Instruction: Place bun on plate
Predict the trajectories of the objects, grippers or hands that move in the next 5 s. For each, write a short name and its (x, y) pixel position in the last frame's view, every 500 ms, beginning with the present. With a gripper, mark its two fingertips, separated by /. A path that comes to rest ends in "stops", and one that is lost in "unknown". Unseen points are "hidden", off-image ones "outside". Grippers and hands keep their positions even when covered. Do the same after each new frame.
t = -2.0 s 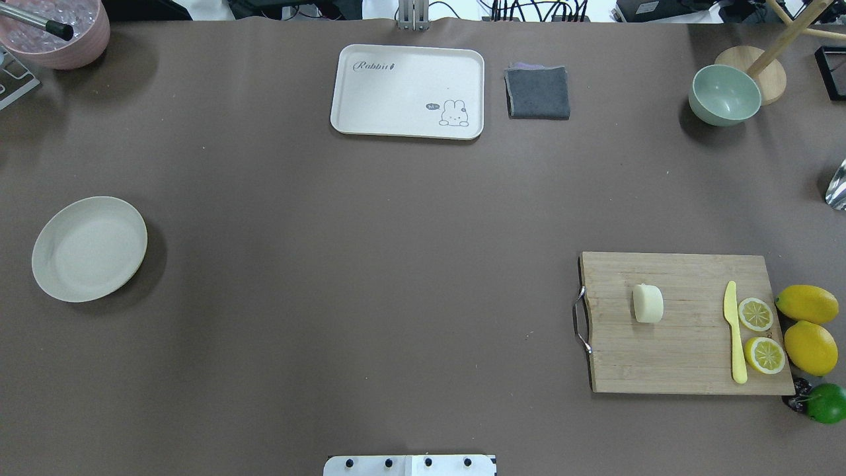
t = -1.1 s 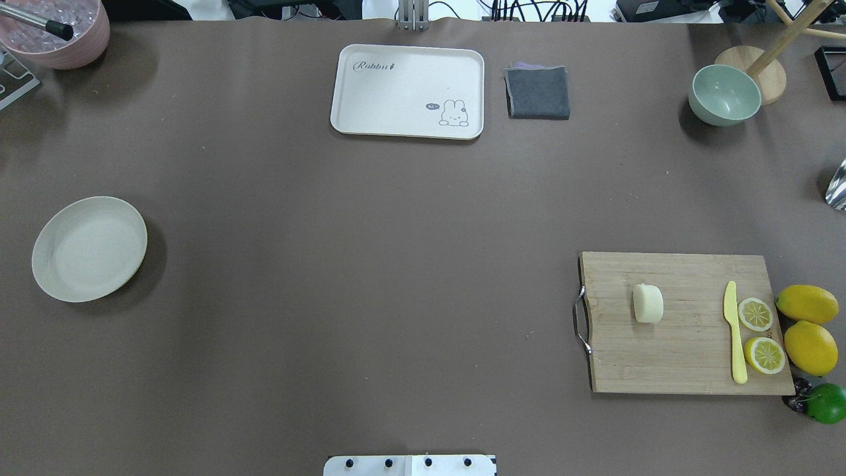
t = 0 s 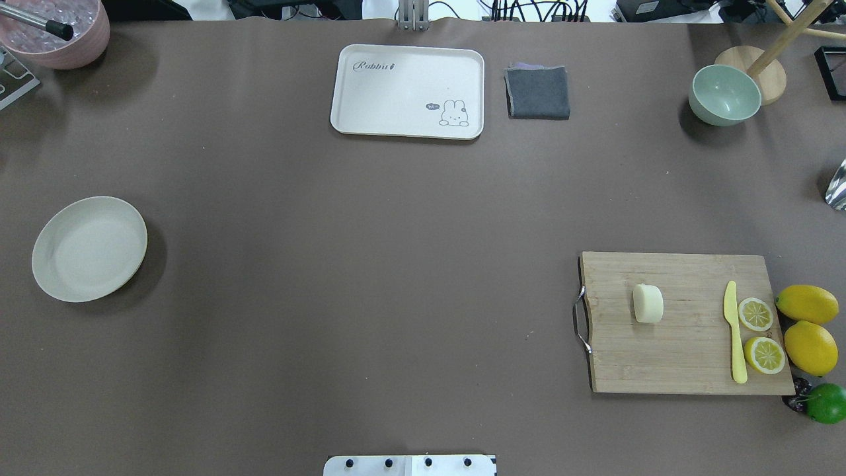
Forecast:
robot's left gripper: outside outside outside outside outside outside outside outside/(26, 124) outside/(39, 177) (24, 188)/(62, 199) (46, 207)/(77, 220)
robot's right gripper: outside outside outside outside (840, 67)/outside (815, 65)/outside (797, 64)/outside (786, 64)/(842, 55) (783, 62)/(838, 52) (776, 64)/(831, 54) (775, 67)/(830, 57)

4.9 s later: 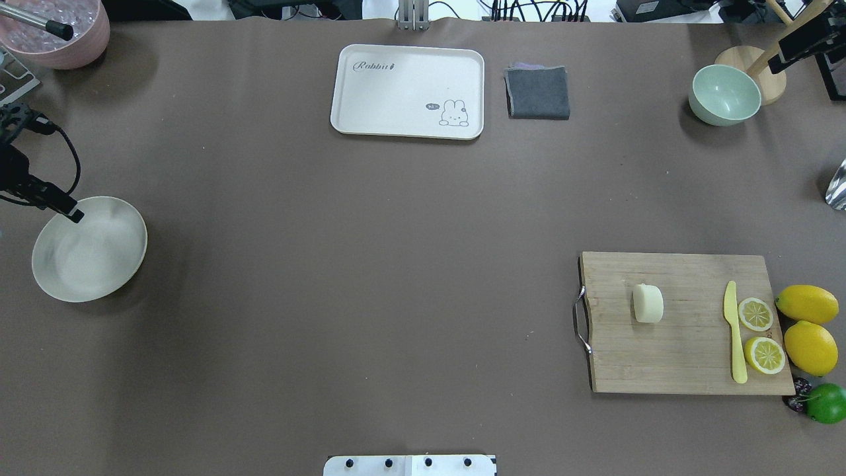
round white plate: (90, 249) (90, 249) (131, 219) (191, 182) (311, 170) (378, 216) (403, 256) stops
robot's left gripper: (45, 203)/(77, 216) (51, 214)/(72, 225) (74, 208)/(77, 209) (140, 160)/(142, 161) (259, 151)/(261, 151) (333, 197)/(334, 197) (354, 233)/(358, 235) (332, 195)/(365, 206) (243, 99)/(284, 107) (166, 45)/(208, 55) (148, 32)/(192, 43)
robot's right gripper: (774, 67)/(829, 56) (776, 69)/(831, 59) (776, 68)/(831, 58) (776, 69)/(831, 59) (776, 70)/(831, 61) (777, 74)/(832, 65) (778, 76)/(833, 67) (762, 80)/(816, 71) (700, 125)/(750, 117) (671, 203)/(720, 194) (638, 272)/(686, 264)

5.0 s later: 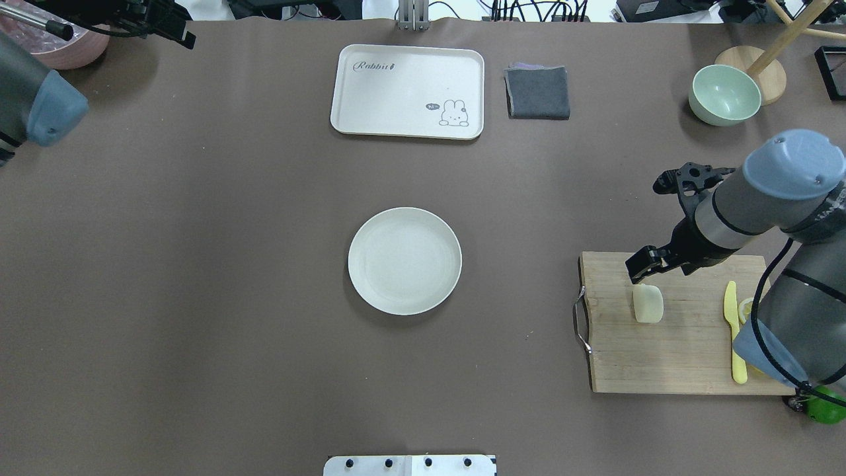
white steamed bun: (648, 303) (648, 303) (647, 302) (635, 255) (588, 199) (505, 189) (431, 225) (405, 255) (401, 254) stops
robot's left gripper: (147, 31)/(191, 42) (141, 25)/(186, 37) (137, 26)/(182, 40) (134, 24)/(180, 38) (128, 26)/(174, 40) (119, 39)/(165, 52) (116, 44)/(162, 57) (107, 43)/(153, 56) (79, 19)/(128, 30) outside outside
robot's right gripper: (637, 274)/(685, 266) (636, 297)/(685, 289) (636, 297)/(664, 293) (637, 259)/(644, 258) (572, 178)/(578, 177) (484, 164)/(489, 163) (426, 220)/(430, 218) (397, 254)/(412, 248) (385, 254)/(427, 237) (457, 161)/(501, 146) (622, 70)/(666, 55)

